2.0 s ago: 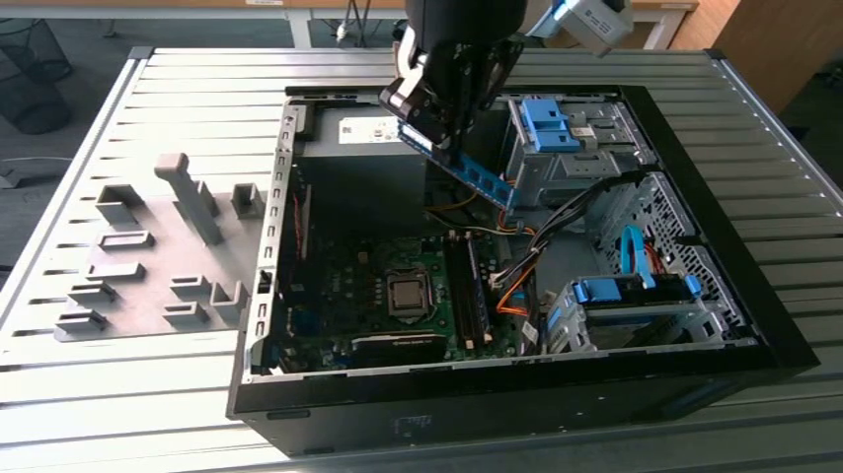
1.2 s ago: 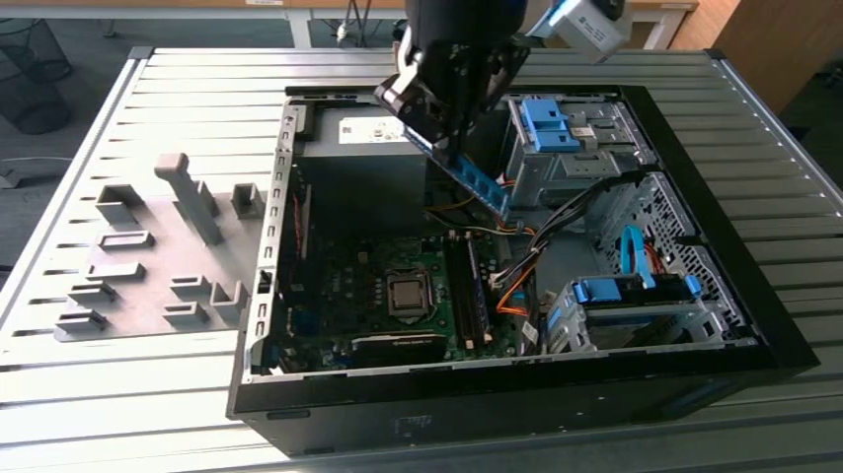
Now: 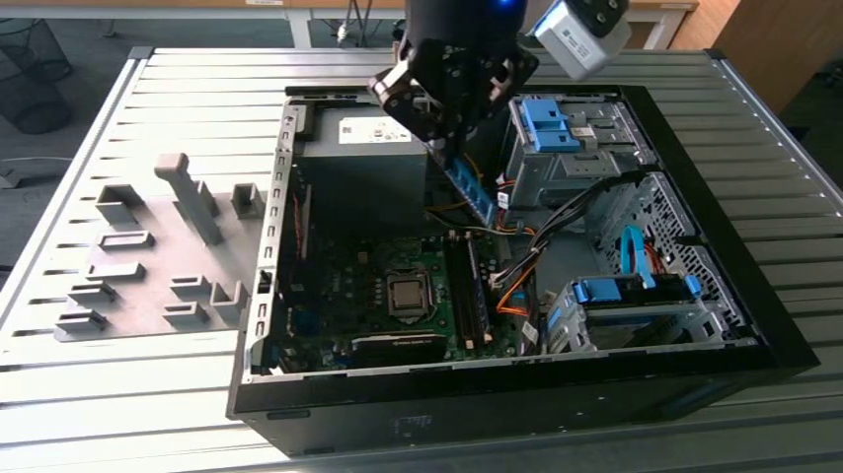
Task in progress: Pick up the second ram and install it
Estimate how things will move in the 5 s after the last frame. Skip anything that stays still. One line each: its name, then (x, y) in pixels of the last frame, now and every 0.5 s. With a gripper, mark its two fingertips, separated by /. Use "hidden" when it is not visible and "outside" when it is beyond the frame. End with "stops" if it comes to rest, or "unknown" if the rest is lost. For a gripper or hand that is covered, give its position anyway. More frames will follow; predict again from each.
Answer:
blue RAM stick: (456, 168) (455, 169) (454, 170) (453, 171) (451, 172) (450, 172) (450, 172) (452, 174) (453, 176) (455, 184) (457, 193)
gripper: (448, 172)/(444, 173) (448, 173)/(444, 174) (448, 174)/(444, 175) (448, 175)/(444, 176) (448, 176)/(443, 177) (448, 177)/(443, 177) (448, 177)/(443, 177) (448, 177)/(443, 177) (450, 179)/(445, 179) (453, 184)/(448, 184) (453, 191)/(449, 191)

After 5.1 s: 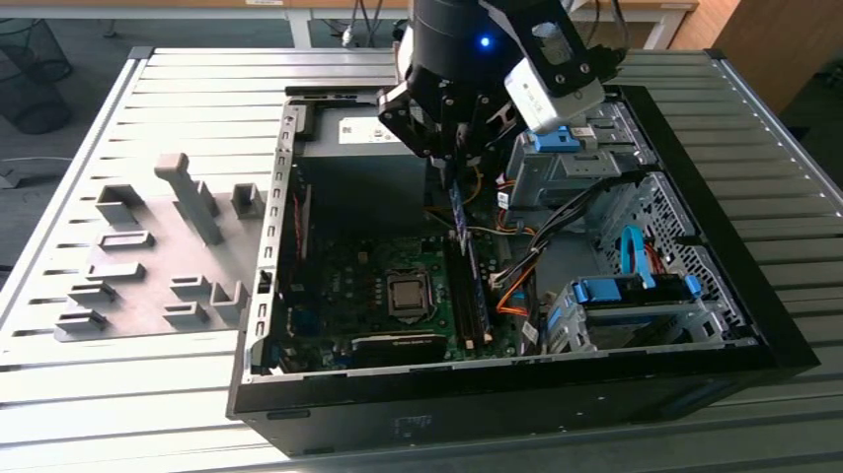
blue RAM stick: (457, 194) (458, 201) (460, 207) (461, 212) (461, 212) (461, 214) (461, 217) (462, 222) (462, 227) (462, 231) (463, 235)
gripper: (454, 192)/(449, 192) (454, 198)/(450, 198) (458, 208)/(454, 208) (458, 209)/(454, 210) (458, 209)/(454, 210) (458, 209)/(454, 210) (458, 212)/(453, 213) (458, 220)/(454, 220) (460, 225)/(456, 225) (459, 228)/(455, 228) (459, 234)/(455, 234)

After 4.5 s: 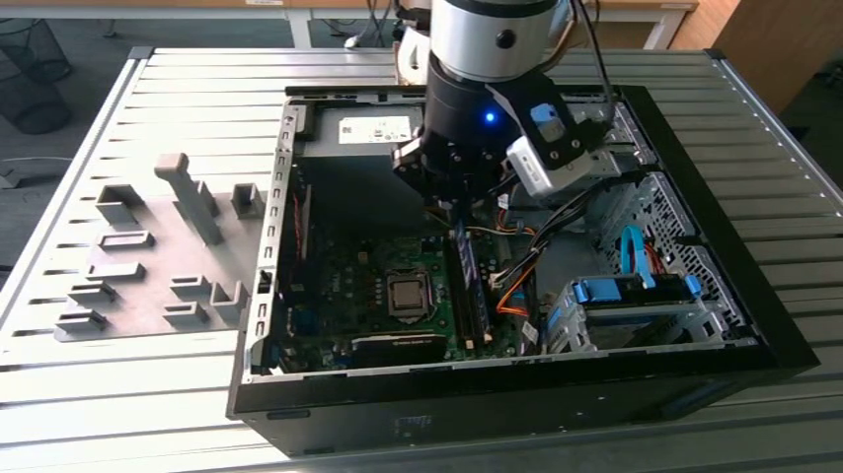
blue RAM stick: (462, 231) (463, 235) (463, 238) (464, 241) (464, 243) (464, 246) (464, 248) (465, 251) (466, 254) stops
gripper: (459, 228)/(455, 228) (459, 234)/(455, 234) (460, 238)/(456, 238) (460, 238)/(456, 238) (460, 238)/(456, 238) (460, 240)/(456, 241) (460, 246)/(456, 247) (463, 251)/(459, 251) stops

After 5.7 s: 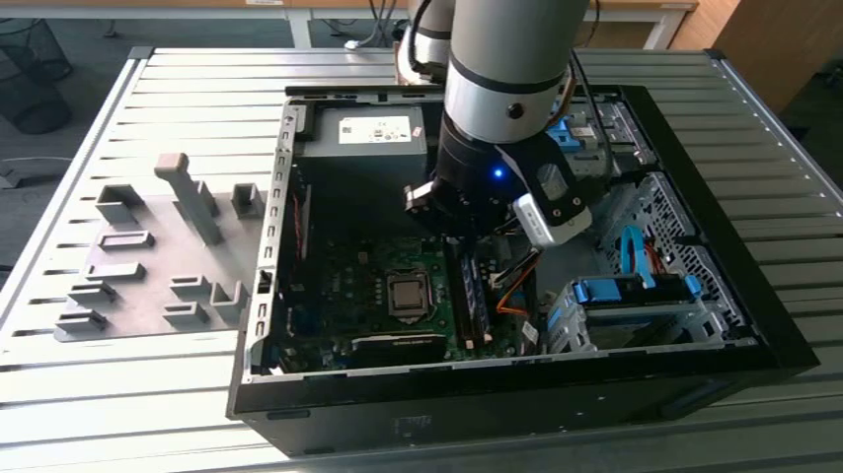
blue RAM stick: (469, 260) (472, 266) (471, 270) (471, 271) (470, 273) (470, 275) (470, 277) stops
gripper: (465, 259)/(462, 259) (468, 264)/(464, 264) (467, 268)/(463, 268) (466, 270)/(462, 271) (466, 271)/(462, 271) (466, 273)/(462, 273) (466, 276)/(462, 276) stops

